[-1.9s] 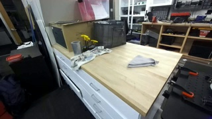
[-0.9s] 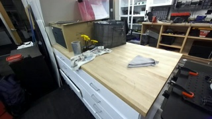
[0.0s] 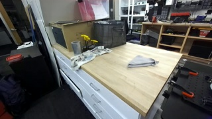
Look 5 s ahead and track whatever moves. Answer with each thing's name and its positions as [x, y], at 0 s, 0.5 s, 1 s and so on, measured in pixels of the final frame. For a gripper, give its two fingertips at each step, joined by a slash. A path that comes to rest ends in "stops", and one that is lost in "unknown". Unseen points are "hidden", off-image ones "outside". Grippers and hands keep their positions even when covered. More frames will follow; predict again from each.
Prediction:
grey cloth: [142, 62] [142, 62] [142, 62] [142, 62] [142, 62] [142, 62] [142, 62] [142, 61] [143, 60] [144, 59] [145, 58]
gripper: [157, 15]/[151, 15] [154, 30]/[145, 33] [157, 40]/[148, 44] [152, 48]/[143, 50] [145, 53]/[137, 55] [142, 56]/[137, 57] [142, 56]/[141, 56] [142, 55]/[142, 55] [149, 52]/[148, 52] [155, 49]/[155, 49] [151, 45]/[149, 46]

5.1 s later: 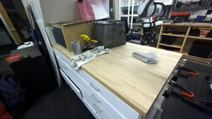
grey cloth: [146, 58] [146, 58] [146, 58] [146, 58] [146, 58] [146, 58] [146, 58] [146, 58] [146, 58] [147, 55] [145, 52]
gripper: [151, 45]/[147, 45] [159, 47]/[149, 49] [162, 56]/[151, 57] [156, 57]/[152, 57] [154, 59]/[154, 59] [157, 60]/[151, 60] [160, 59]/[149, 60] [157, 62]/[152, 62] [152, 57]/[152, 57] [151, 47]/[151, 47] [145, 35]/[145, 35]

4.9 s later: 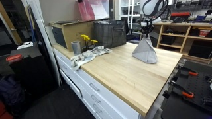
gripper: [147, 37]/[146, 37] [144, 32]/[140, 33] [149, 34]/[141, 37] [155, 44]/[145, 46] [155, 50]/[145, 51] [154, 54]/[145, 56] [150, 55]/[142, 57] [149, 58]/[144, 59] [148, 58]/[146, 59] [148, 58]/[147, 59] [147, 56]/[146, 56]

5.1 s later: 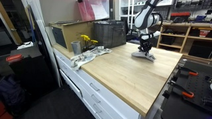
grey cloth: [143, 55] [143, 56] [143, 57] [143, 57] [143, 57] [144, 57] [144, 57] [144, 57] [141, 61] [138, 64] [138, 64]
gripper: [148, 55]/[147, 56] [148, 55]/[147, 55] [151, 55]/[148, 57] [155, 56]/[145, 59] [153, 59]/[145, 62] [151, 62]/[147, 63] [148, 61]/[148, 61] [142, 54]/[142, 54] [133, 53]/[132, 53] [131, 52]/[125, 54] [143, 46]/[133, 48]

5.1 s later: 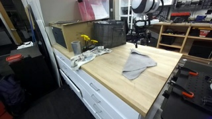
gripper: [147, 46]/[137, 48] [160, 51]/[149, 53] [164, 59]/[153, 61] [164, 61]/[153, 62] [162, 61]/[151, 62] [160, 64]/[152, 65] [156, 64]/[154, 64] [155, 64]/[154, 64] [155, 64]/[152, 64] [158, 61]/[152, 62] [158, 61]/[153, 61]

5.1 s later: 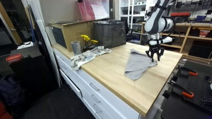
gripper: [158, 61]/[153, 62] [161, 61]/[155, 62] [158, 62]/[158, 62] [156, 62]/[156, 62] [152, 58]/[150, 58] [160, 57]/[152, 58] [164, 59]/[154, 61] [161, 62]/[157, 63] [157, 62]/[157, 62] [150, 59]/[150, 59] [133, 55]/[132, 55]

